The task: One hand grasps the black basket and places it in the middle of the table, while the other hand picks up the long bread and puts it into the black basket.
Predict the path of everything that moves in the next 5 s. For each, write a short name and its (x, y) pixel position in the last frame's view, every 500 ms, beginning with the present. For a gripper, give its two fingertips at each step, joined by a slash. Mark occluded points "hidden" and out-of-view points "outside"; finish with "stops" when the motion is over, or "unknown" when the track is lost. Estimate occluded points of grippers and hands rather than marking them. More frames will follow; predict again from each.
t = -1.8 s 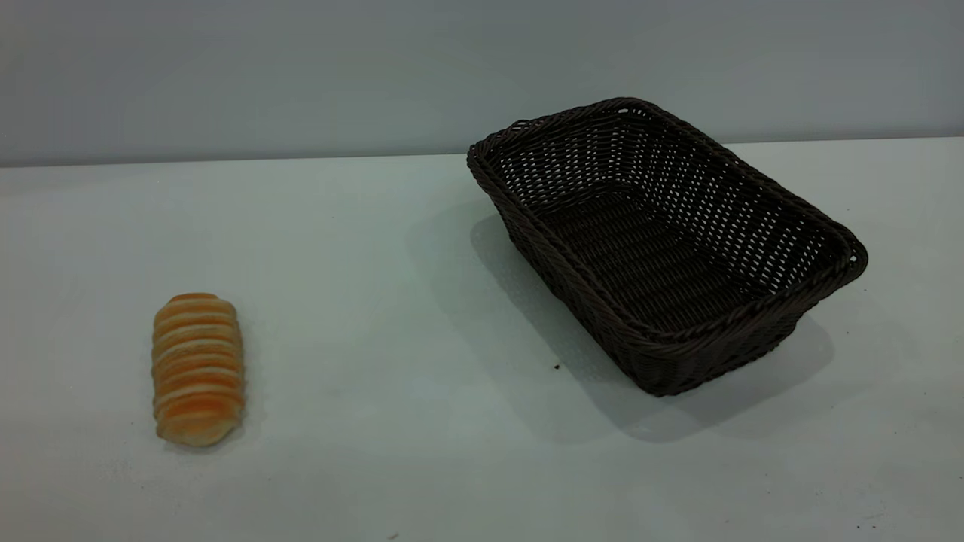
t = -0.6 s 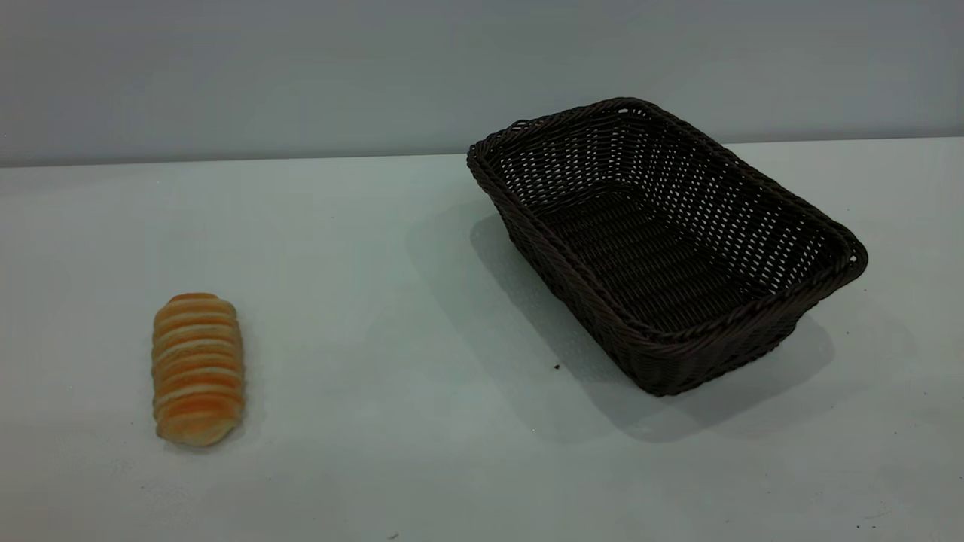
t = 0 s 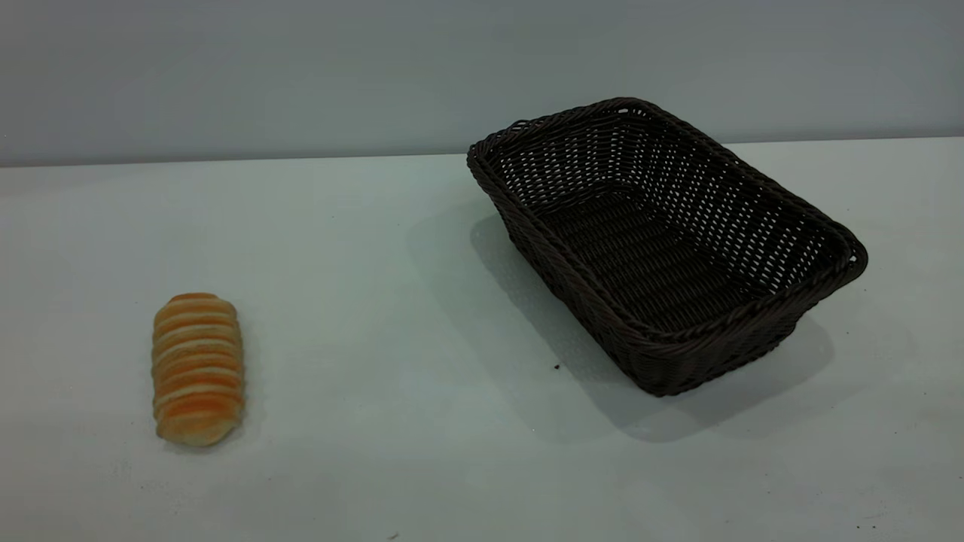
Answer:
black wicker basket: (666, 245) (666, 245) (666, 245) (666, 245) (666, 245) (666, 245) (666, 245) (666, 245) (640, 250) (588, 253) (524, 276)
robot's right gripper: outside outside outside outside (953, 259)/outside (846, 223)/(895, 262) (803, 253)/(862, 283) (768, 276)/(818, 310) (772, 304)/(808, 335) (769, 301)/(779, 309) (693, 254)/(704, 258)

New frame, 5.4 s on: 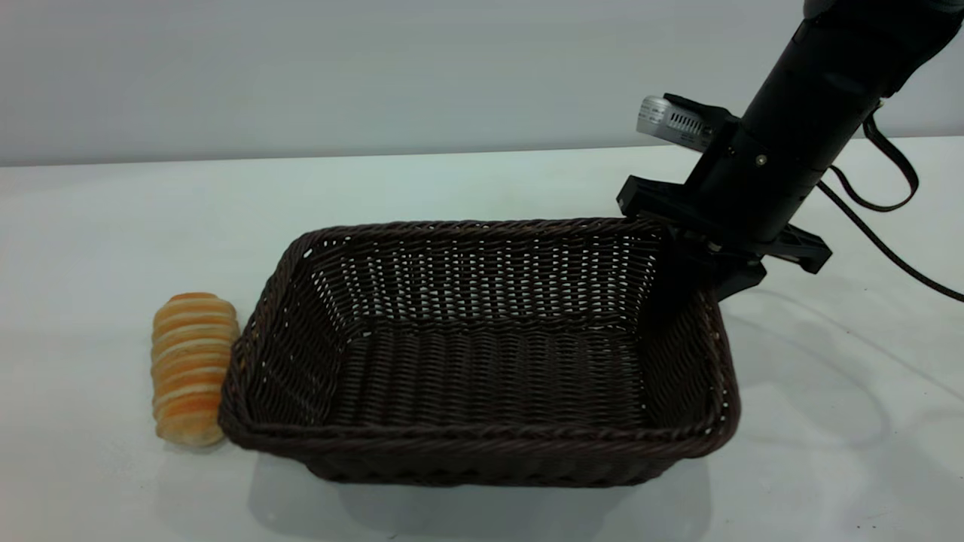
long ridged bread: (197, 369) (197, 369) (197, 369) (197, 369) (197, 369) (197, 369) (199, 362) (200, 352) (206, 302) (317, 204) (377, 287)
robot's left gripper: outside outside outside outside outside outside/(46, 270) (122, 288)/(162, 300) (166, 338)/(198, 348) (181, 284)/(185, 284) (294, 157)/(297, 158) (372, 166)/(388, 167)
robot's right gripper: (659, 315)/(669, 318) (657, 309)/(694, 321) (734, 249)/(783, 276) (908, 146)/outside outside outside stops

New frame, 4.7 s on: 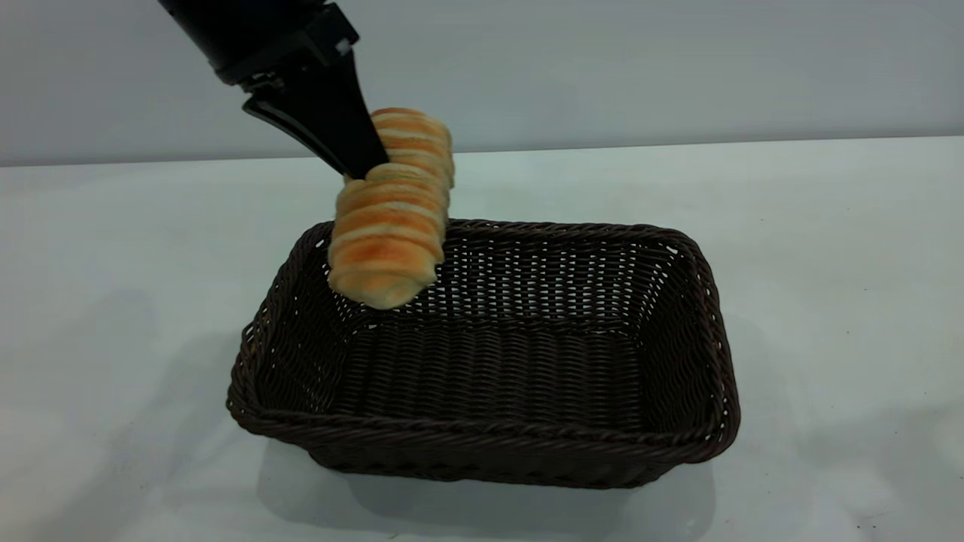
long ridged bread: (392, 208) (366, 343) stops
robot's left gripper: (366, 167)/(369, 168) (362, 164)/(398, 166) outside/(158, 5) outside outside stops

